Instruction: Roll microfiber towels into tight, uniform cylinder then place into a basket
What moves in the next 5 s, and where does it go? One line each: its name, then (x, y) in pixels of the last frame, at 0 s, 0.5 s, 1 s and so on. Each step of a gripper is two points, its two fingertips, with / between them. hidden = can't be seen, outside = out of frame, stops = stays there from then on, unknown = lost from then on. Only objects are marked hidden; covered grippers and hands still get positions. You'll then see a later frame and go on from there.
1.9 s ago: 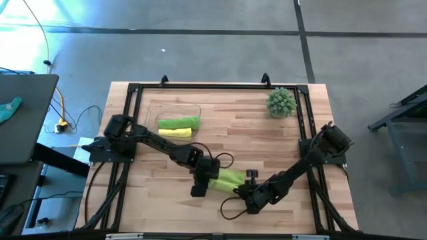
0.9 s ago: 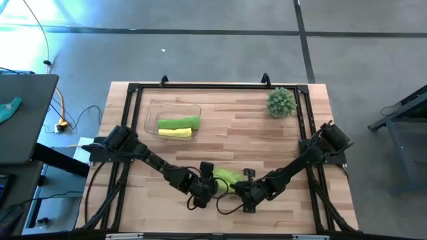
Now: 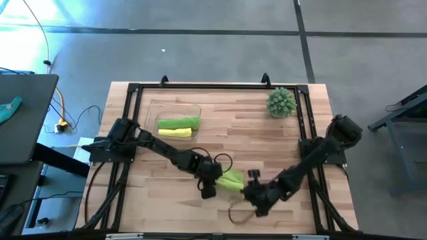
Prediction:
light green microfiber towel: (225, 179) (225, 179) (224, 178) (223, 177) (222, 177) (220, 177) (220, 177) stops
robot's left gripper: (213, 185)/(213, 186) (214, 183)/(214, 184) (213, 182)/(213, 186) (195, 169)/(194, 175) (197, 177)/(197, 182) (208, 186)/(206, 195) (207, 176)/(206, 184) (207, 178)/(207, 184) stops
robot's right gripper: (244, 197)/(243, 190) (239, 192)/(239, 186) (239, 188)/(240, 180) (240, 192)/(241, 184) (237, 194)/(237, 187) (229, 190)/(230, 183) (227, 189)/(228, 182) (235, 182)/(236, 175) (232, 193)/(231, 185) (230, 183)/(230, 175) (231, 178)/(232, 173)

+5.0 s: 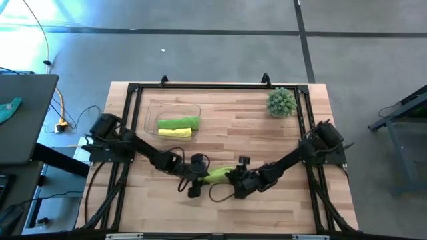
light green microfiber towel: (218, 175) (218, 174) (218, 174) (218, 174) (215, 172) (209, 154) (191, 127) (179, 116) (178, 120) (178, 125) (178, 128)
robot's left gripper: (210, 177)/(210, 184) (213, 177)/(212, 185) (215, 174)/(215, 181) (213, 171)/(214, 176) (213, 173)/(213, 173) (211, 161)/(211, 161) (191, 125)/(191, 126) (176, 115)/(176, 115) (176, 119)/(177, 119) (178, 126)/(179, 126) (179, 129)/(179, 130)
robot's right gripper: (231, 178)/(232, 173) (231, 178)/(232, 176) (230, 179)/(230, 177) (230, 181)/(231, 176) (245, 178)/(245, 172) (253, 167)/(254, 160) (260, 163)/(262, 157) (258, 167)/(258, 161) (262, 161)/(262, 155) (263, 150)/(265, 144) (264, 157)/(264, 151)

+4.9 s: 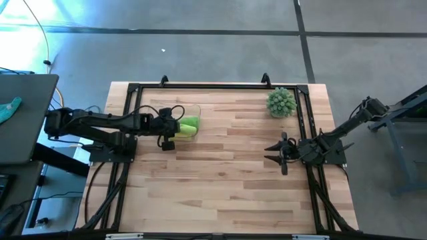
robot's left gripper: (179, 129)/(179, 130) (180, 129)/(180, 130) (177, 126)/(177, 130) (179, 120)/(181, 129) (184, 104)/(187, 113) (185, 96)/(189, 106) (168, 89)/(172, 99) (145, 77)/(149, 87) (136, 72)/(141, 81) (133, 69)/(139, 77) (127, 63)/(134, 70)
robot's right gripper: (264, 156)/(264, 150) (264, 157)/(264, 151) (264, 157)/(264, 151) (264, 157)/(264, 151) (264, 157)/(264, 151) (264, 157)/(264, 151) (265, 156)/(265, 150) (270, 149)/(269, 144) (270, 132)/(271, 127) (276, 109)/(279, 107) (282, 101)/(286, 99)

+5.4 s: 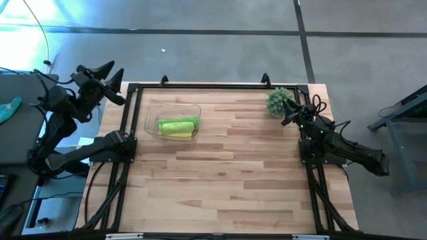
robot's left gripper: (117, 61)/(125, 68) (106, 66)/(114, 72) (138, 87)/(143, 94) (154, 102)/(157, 109) (164, 114)/(166, 122) (167, 118)/(169, 126) stops

